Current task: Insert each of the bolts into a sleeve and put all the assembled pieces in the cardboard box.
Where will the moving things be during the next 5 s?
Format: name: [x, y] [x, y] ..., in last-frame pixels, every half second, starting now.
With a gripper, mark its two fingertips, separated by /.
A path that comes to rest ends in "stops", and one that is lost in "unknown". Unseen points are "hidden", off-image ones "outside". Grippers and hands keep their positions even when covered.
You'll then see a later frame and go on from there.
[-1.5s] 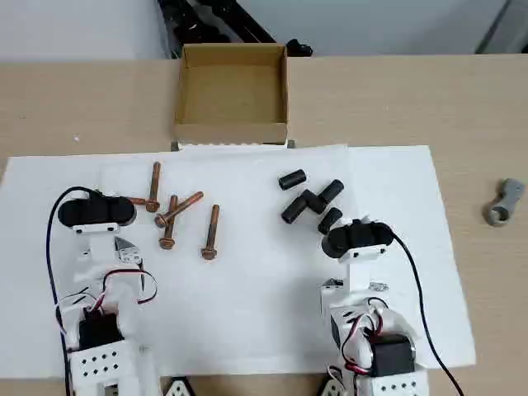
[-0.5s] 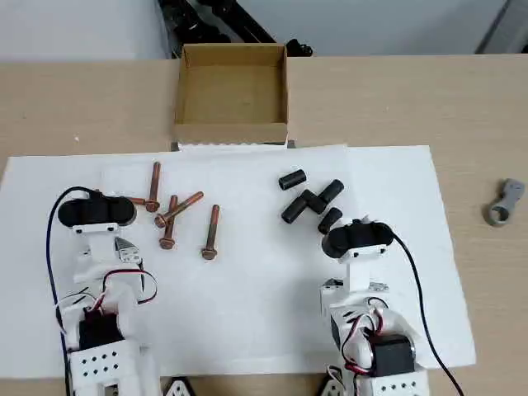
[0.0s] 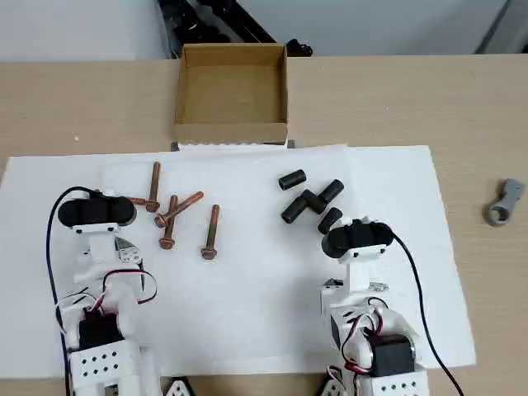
copper bolt: [118, 198] [118, 198] [118, 198] [118, 198] [118, 198] [118, 198] [118, 198] [118, 198] [118, 198] [113, 196] [104, 191]
left gripper: [106, 206]/[114, 206] [102, 200]/[111, 200] [99, 194]/[109, 194] [95, 191]/[108, 189] [93, 195]/[113, 187] [92, 200]/[118, 184] [101, 209]/[123, 189] [93, 207]/[113, 186] [100, 213]/[116, 191] [101, 210]/[114, 190] [93, 196]/[105, 182]
right gripper: [348, 235]/[340, 237] [349, 231]/[340, 232] [349, 226]/[340, 228] [346, 219]/[337, 220] [329, 201]/[316, 200] [311, 182]/[296, 179] [302, 179]/[283, 172] [295, 186]/[278, 172] [289, 192]/[273, 175] [289, 189]/[273, 174] [293, 180]/[277, 171]

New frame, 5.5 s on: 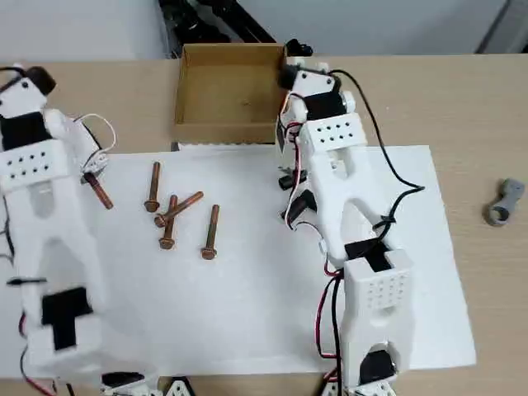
copper bolt: [96, 187] [95, 214] [97, 220] stops
black sleeve: [292, 179] [291, 181] [291, 186] [291, 180] hidden hidden [287, 181] [296, 181] [304, 178] stops
black sleeve: [294, 210] [295, 210] [304, 219] stops
left gripper: [85, 181]/[96, 174] [84, 205]/[95, 200] stops
right gripper: [298, 171]/[281, 167] [297, 186]/[276, 167] [291, 196]/[266, 183] [289, 167]/[269, 152] [289, 179]/[268, 160] [290, 191]/[266, 168] [292, 195]/[270, 175] [302, 190]/[282, 175] [309, 175]/[286, 161] [316, 174]/[292, 159] [312, 176]/[286, 161]

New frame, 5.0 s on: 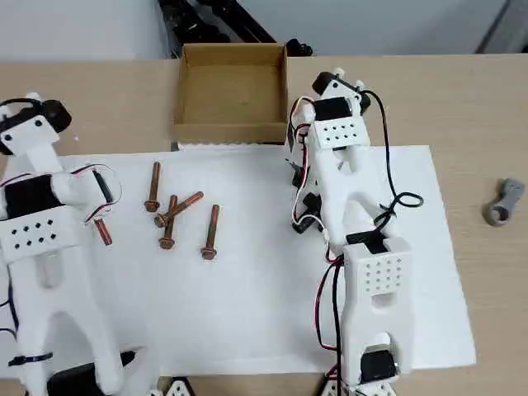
copper bolt: [97, 220] [97, 220] [95, 221] [89, 221] [90, 212] [112, 179] [164, 140] [242, 124] [278, 117] [286, 122] [288, 134]
black sleeve: [300, 177] [300, 178] [301, 179] [302, 176] [307, 141] [326, 136] [333, 195] [306, 195] [288, 191] [289, 196] [290, 198]
left gripper: [85, 209]/[96, 204] [85, 209]/[96, 204] [83, 209]/[94, 204] [78, 210]/[89, 205] [79, 201]/[90, 196] [102, 167]/[115, 163] [156, 129]/[171, 128] [233, 116]/[251, 119] [271, 110]/[291, 116] [279, 116]/[299, 120] [280, 129]/[299, 132]
right gripper: [312, 176]/[286, 161] [310, 181]/[285, 170] [310, 184]/[287, 176] [311, 180]/[292, 173] [318, 147]/[296, 144] [338, 141]/[314, 145] [344, 191]/[319, 201] [317, 189]/[293, 203] [299, 186]/[276, 203] [299, 187]/[277, 205] [299, 187]/[279, 206]

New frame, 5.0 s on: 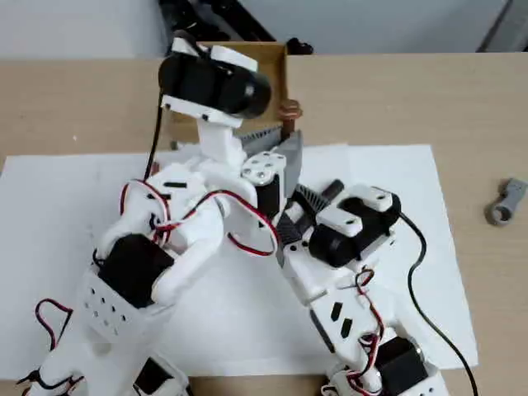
copper bolt: [288, 134] [287, 160] [285, 186] [288, 169] [275, 79] hidden hidden hidden [268, 102] stops
black sleeve: [290, 198] hidden hidden [288, 174] [275, 82] hidden hidden hidden [270, 97] stops
left gripper: [280, 129]/[299, 132] [278, 146]/[310, 152] [276, 163]/[321, 172] [208, 125]/[238, 129] [134, 142]/[153, 144] [132, 157]/[153, 158] [130, 172]/[152, 173] [129, 181]/[153, 180] [130, 187]/[155, 184] [137, 196]/[162, 195] [142, 202]/[166, 201]
right gripper: [299, 187]/[279, 206] [299, 190]/[278, 207] [298, 193]/[276, 209] [299, 167]/[276, 176] [284, 78]/[262, 85] [279, 83]/[258, 86] [275, 89]/[253, 88] [280, 96]/[258, 94] [292, 102]/[271, 103] [305, 106]/[284, 108] [312, 109]/[290, 110]

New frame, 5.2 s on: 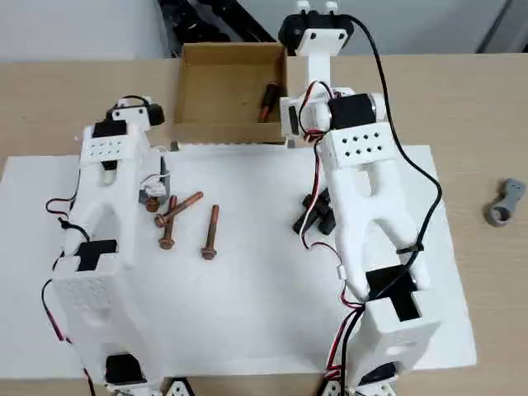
copper bolt: [154, 188] [148, 186] [136, 177] [125, 207] [122, 221] stops
left gripper: [142, 202]/[165, 201] [138, 198]/[154, 199] [120, 190]/[132, 199] [101, 213]/[106, 228] [101, 223]/[105, 242] [99, 217]/[105, 241] [94, 215]/[111, 220] [89, 213]/[118, 195] [103, 223]/[130, 195] [111, 233]/[133, 207] [113, 233]/[131, 214]
right gripper: [312, 110]/[290, 111] [313, 108]/[291, 109] [322, 113]/[301, 115] [334, 134]/[311, 136] [338, 166]/[316, 167] stops

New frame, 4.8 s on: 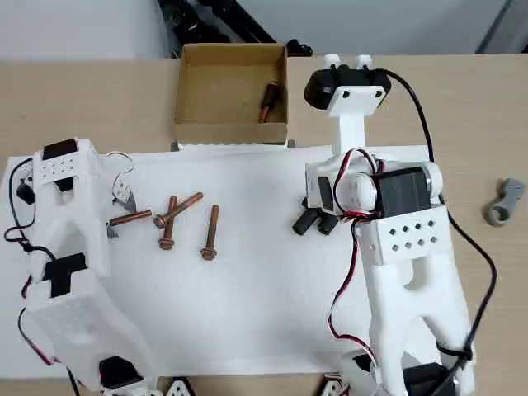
copper bolt: [121, 220] [117, 219] [92, 191] [87, 157] [78, 164] [78, 164] [78, 164] [96, 160] [114, 155] [140, 138] [191, 79]
black sleeve: [305, 221] [303, 221] [303, 221] [303, 221] [303, 221] [303, 221] [301, 222] [300, 207] [298, 193] [295, 185] [287, 201]
left gripper: [115, 237]/[135, 212] [111, 227]/[124, 216] [85, 193]/[97, 184] [78, 152]/[91, 148] [68, 155]/[82, 151] [68, 155]/[82, 151] [68, 155]/[82, 151] [86, 150]/[101, 147] [105, 145]/[121, 144] [132, 130]/[148, 130] [183, 81]/[202, 83]
right gripper: [339, 170]/[317, 172] [339, 170]/[317, 172] [338, 180]/[314, 178] [315, 205]/[287, 196] [310, 217]/[280, 201] [311, 233]/[283, 215] [310, 232]/[290, 219] [310, 211]/[288, 209] [310, 190]/[285, 199] [308, 176]/[282, 194] [300, 189]/[274, 206]

